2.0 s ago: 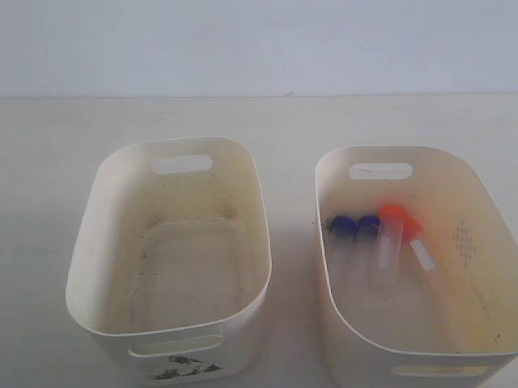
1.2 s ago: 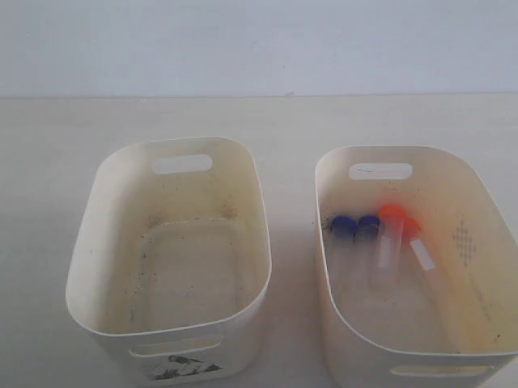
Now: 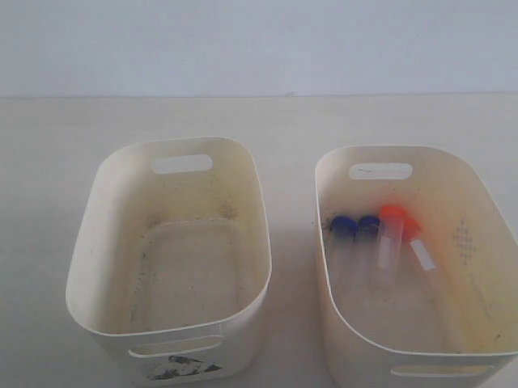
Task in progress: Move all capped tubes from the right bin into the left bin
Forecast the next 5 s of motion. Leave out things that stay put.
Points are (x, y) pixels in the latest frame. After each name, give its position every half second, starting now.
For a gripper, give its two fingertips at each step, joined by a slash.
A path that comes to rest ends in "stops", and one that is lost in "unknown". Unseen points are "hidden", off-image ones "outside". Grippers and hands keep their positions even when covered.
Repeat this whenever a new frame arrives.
robot's right gripper: outside outside outside (421, 85)/(422, 85) (371, 149)/(371, 149) (400, 227)/(400, 227) (386, 221)/(386, 221) (385, 247)/(385, 247) (385, 259)/(386, 259) (369, 258)/(408, 260) (369, 261)/(407, 264)

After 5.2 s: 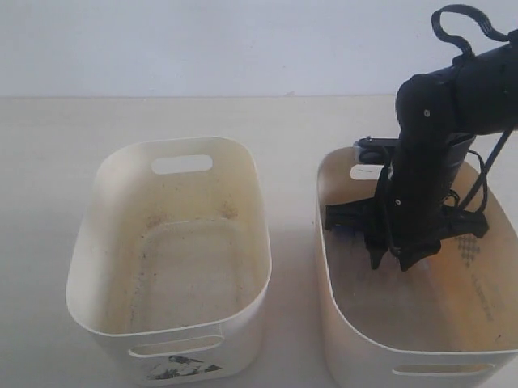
wide orange-capped tube: (389, 246) (393, 258) (396, 265) (397, 267) (397, 267) (397, 267) (397, 267) (397, 267) (396, 267) (398, 267) (412, 175)
orange-capped tube with white label: (425, 259) (425, 262) (424, 266) (422, 269) (422, 269) (422, 269) (422, 269) (422, 269) (422, 269) (425, 270) (429, 272)
blue-capped tube: (364, 250) (361, 256) (359, 260) (357, 262) (357, 262) (356, 262) (356, 262) (356, 262) (355, 261) (354, 260) (350, 259)
blue-capped tube: (341, 251) (344, 297) (344, 315) stops
robot's right gripper: (376, 267)/(404, 269) (381, 274)/(405, 275) (423, 240)/(424, 240) (411, 249)/(413, 249) (387, 253)/(388, 253) (387, 260)/(388, 260) (378, 273)/(404, 271) (373, 268)/(407, 265) (378, 276)/(411, 273) (383, 292)/(410, 290) (407, 204)/(441, 200)

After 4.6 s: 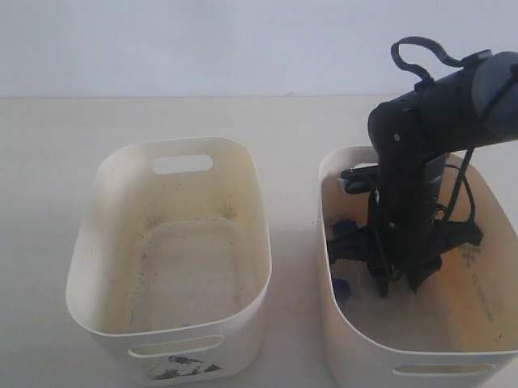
wide orange-capped tube: (399, 267) (415, 152) (270, 50) (214, 172) (176, 255) (164, 278) (152, 301) (150, 306) stops
robot's right gripper: (386, 292)/(414, 288) (388, 165)/(421, 162) (238, 61)/(267, 67) (152, 163)/(182, 157) (165, 192)/(179, 188) (206, 34)/(206, 34) (456, 114)/(456, 114) (421, 192)/(422, 192) (420, 224)/(420, 224) (392, 262)/(393, 262) (382, 281)/(382, 281)

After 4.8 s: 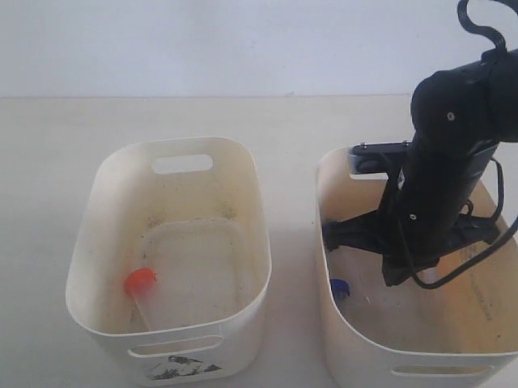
orange-capped tube with white label: (430, 272) (429, 272) (428, 272) (425, 272) (422, 271) (418, 271) stops
blue-capped tube: (346, 259) (346, 259) (345, 259) (342, 260) (338, 260) (335, 260) (339, 258) (353, 255) (344, 211) (315, 158) (242, 134)
blue-capped tube: (344, 315) (343, 316) (342, 316) (340, 317) (337, 319) (335, 321) stops
cream bin with checkered mark: (421, 267) (420, 267) (419, 267) (415, 267) (411, 267) (407, 267) stops
robot's right gripper: (391, 278)/(391, 278) (375, 278)/(375, 278) (370, 273)/(372, 273) (342, 266)/(392, 269) (330, 253)/(376, 257) (334, 259)/(380, 259) (334, 282)/(381, 282) (345, 301)/(372, 301) (362, 239)/(394, 239) (283, 204)/(312, 209) (204, 165)/(236, 167)

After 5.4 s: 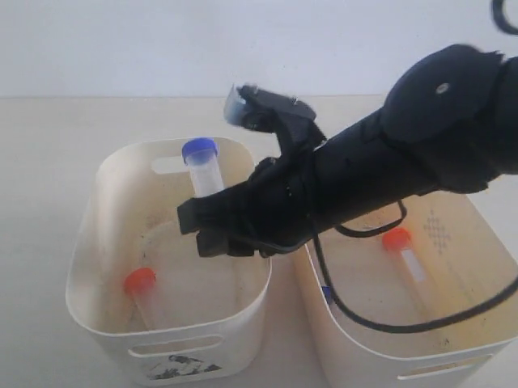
blue-capped tube: (213, 196) (216, 241) (220, 260) (224, 263) stops
cream bin with torn black sticker: (172, 260) (180, 260) stops
robot's right gripper: (196, 245)/(225, 242) (156, 222)/(181, 220) (230, 198)/(230, 198) (402, 212)/(402, 212) (401, 232)/(401, 232) (420, 266)/(420, 266) (403, 290)/(403, 290) (371, 296)/(423, 266) (369, 299)/(426, 268) (377, 306)/(429, 272) (387, 303)/(435, 270)

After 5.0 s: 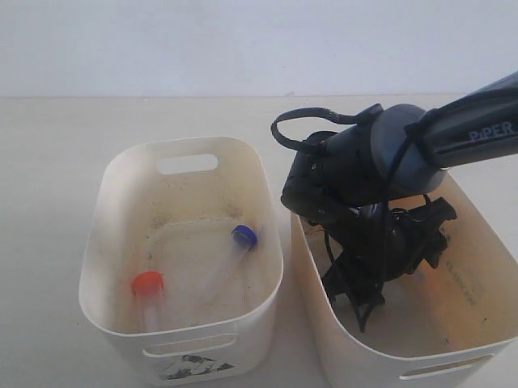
orange-capped tube with white label: (415, 271) (413, 271) hidden hidden hidden hidden (384, 212) (340, 177) (218, 150) (199, 214) (204, 249)
blue-capped tube: (224, 263) (224, 263) (224, 263) (224, 263) (224, 263) (223, 263) (223, 263) (223, 263) (223, 263) (234, 270) (240, 274)
cream bin with checkered mark: (405, 266) (404, 266) (405, 266) (406, 266) (404, 266) (400, 266) (395, 266) stops
robot's right gripper: (387, 303)/(435, 270) (414, 294)/(437, 281) (414, 294)/(437, 281) (408, 301)/(430, 287) (372, 294)/(397, 284) (371, 282)/(397, 272) (375, 232)/(403, 221) (339, 195)/(369, 186) (185, 163)/(215, 147) (203, 143)/(204, 143) (337, 147)/(337, 147)

